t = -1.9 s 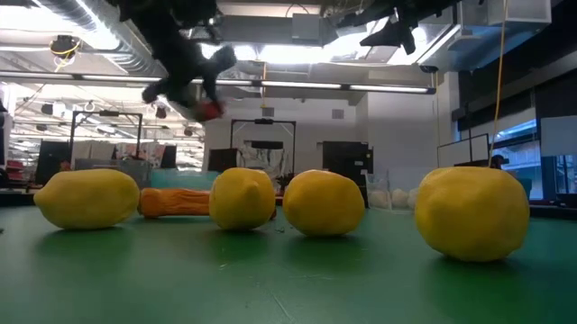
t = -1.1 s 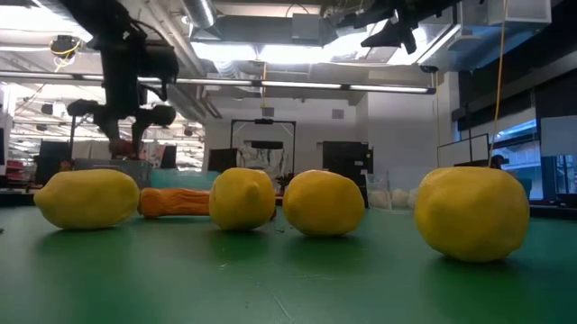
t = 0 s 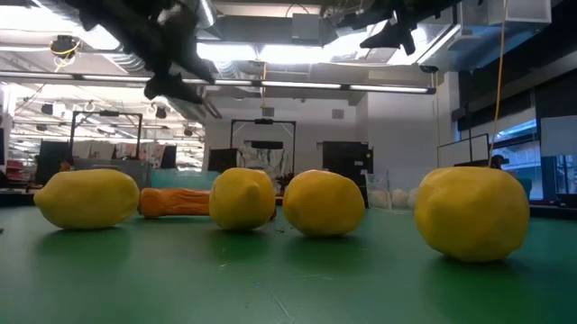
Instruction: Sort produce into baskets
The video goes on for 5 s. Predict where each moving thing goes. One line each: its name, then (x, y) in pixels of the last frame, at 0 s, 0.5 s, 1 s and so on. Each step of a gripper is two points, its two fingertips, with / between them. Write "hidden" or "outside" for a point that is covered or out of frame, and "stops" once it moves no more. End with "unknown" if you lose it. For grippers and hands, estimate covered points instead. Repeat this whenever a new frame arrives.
orange carrot: (188, 202) (188, 202) (188, 202) (188, 202) (184, 202) (198, 138) (152, 131) (149, 149) hidden hidden hidden
robot's left gripper: (203, 102)/(214, 83) (196, 127)/(199, 106) (184, 181)/(184, 174) (180, 204)/(183, 201) (167, 206)/(170, 205) (190, 140)/(199, 137) (147, 131)/(158, 131) (139, 153)/(150, 155) (141, 152)/(161, 155) (175, 139)/(189, 127) (144, 96)/(143, 57)

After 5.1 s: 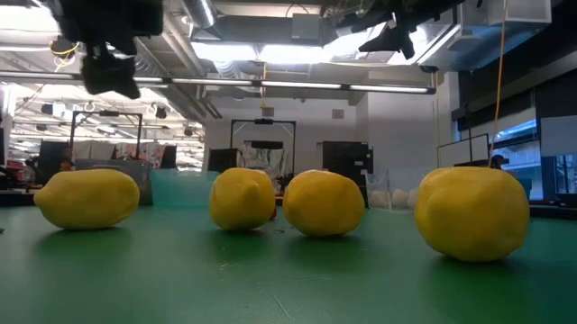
yellow lemon: (88, 199) (88, 199) (88, 199) (62, 199) (51, 199) (41, 199) (31, 200) (32, 199) (41, 195) (99, 169) (170, 146)
robot's left gripper: (136, 96)/(133, 56) (93, 149)/(92, 118) (128, 161)/(147, 133) (92, 189)/(129, 181) (42, 185)/(89, 176) (31, 179)/(82, 171) (16, 219)/(77, 213) (4, 226)/(62, 222) (25, 223)/(74, 219) (94, 187)/(130, 184) (173, 155)/(195, 152)
robot's right gripper: (352, 32)/(359, 51) (351, 33)/(359, 51) (353, 40)/(360, 58) (353, 37)/(360, 57) (357, 45)/(364, 64) (359, 46)/(365, 65) stops

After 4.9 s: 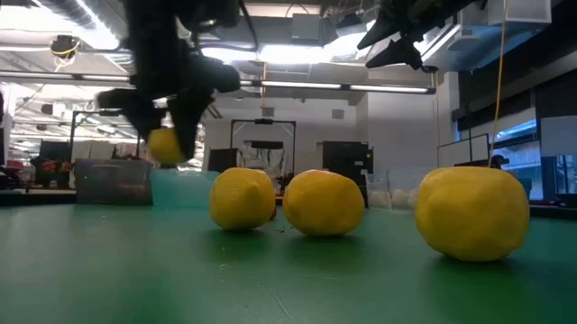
yellow lemon: (169, 146) (178, 145) (187, 144) (191, 161) (191, 190) stops
yellow lemon: (242, 199) (242, 199) (242, 199) (242, 199) (242, 199) (242, 199) (242, 199) (243, 199) (244, 181) (240, 149) (210, 131)
robot's left gripper: (165, 159)/(189, 157) (185, 130)/(202, 127) (183, 144)/(199, 143) (184, 153)/(205, 154) (244, 125)/(240, 109) (266, 87)/(230, 71) (277, 134)/(222, 118) (278, 218)/(230, 217) (260, 224)/(232, 218) (261, 139)/(269, 128) (209, 131)/(223, 128)
robot's right gripper: (358, 49)/(367, 67) (353, 42)/(362, 60) (353, 41)/(361, 59) (354, 44)/(363, 61) (354, 45)/(363, 61) (357, 51)/(367, 67) (360, 55)/(370, 71) (367, 64)/(377, 79) (367, 65)/(377, 79) (367, 65)/(377, 79) (361, 58)/(371, 73)

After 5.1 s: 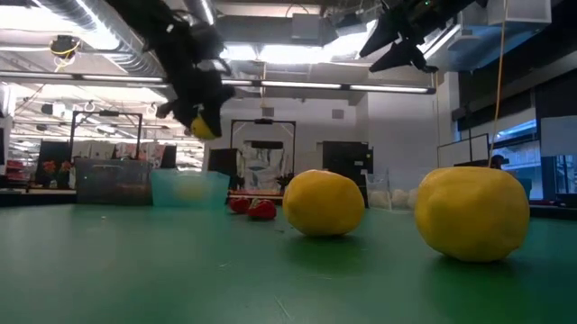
yellow lemon: (204, 127) (192, 169) (188, 188) stops
robot's left gripper: (205, 138)/(218, 136) (191, 168)/(203, 171) (213, 148)/(224, 143) (239, 87)/(242, 63) outside outside (157, 2)/outside (155, 15)/outside (199, 61)/(190, 19) (277, 108)/(287, 74) (310, 148)/(345, 134)
robot's right gripper: (360, 57)/(370, 71) (360, 58)/(371, 71) (361, 58)/(371, 72) (356, 44)/(362, 63) (303, 7)/(305, 36) (269, 61)/(275, 90) (318, 112)/(303, 132) (316, 156)/(300, 165) (303, 77)/(296, 102) outside outside

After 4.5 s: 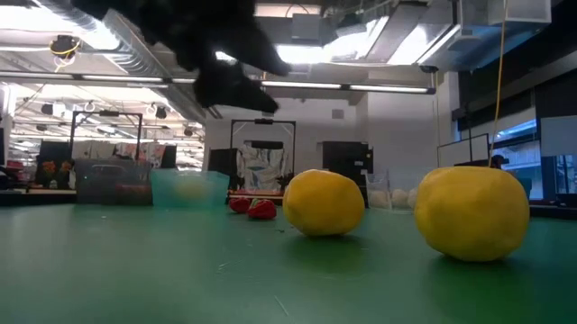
yellow lemon: (324, 203) (319, 203) (315, 203) (299, 179) (268, 129) (222, 95) (208, 137) (205, 174) (202, 190) stops
robot's left gripper: (277, 108)/(287, 74) (310, 148)/(345, 134) (308, 203)/(348, 213) (306, 224)/(335, 231) (264, 140)/(283, 138) (214, 92)/(226, 92) (204, 151)/(217, 151) (202, 167)/(219, 164) (228, 90)/(234, 68) outside outside
robot's right gripper: outside outside outside outside outside outside outside outside outside outside outside/(435, 64)

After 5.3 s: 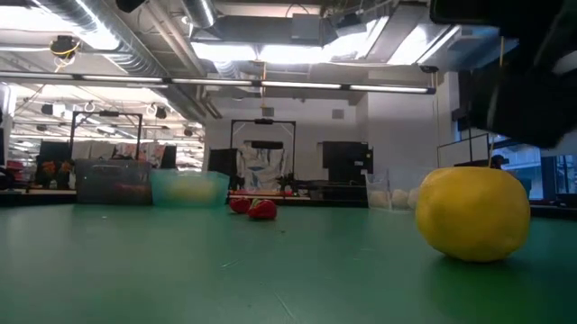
yellow lemon: (472, 213) (456, 212) (359, 204) (325, 202) (291, 199) (257, 196) (240, 198) (245, 199) (259, 200) stops
robot's left gripper: outside outside outside (170, 12)/outside (171, 11)/outside (170, 21)/outside (199, 102)/(208, 84) (237, 160)/(245, 160) (252, 167)/(253, 171) (259, 166)/(252, 171) (262, 201)/(255, 205)
robot's right gripper: outside/(498, 127) outside/(528, 192) (330, 141)/(341, 191) outside/(288, 58) (395, 158)/(367, 220) (274, 154)/(285, 196) outside/(298, 43) outside/(342, 25) outside/(353, 35) outside/(355, 36) outside/(357, 38)

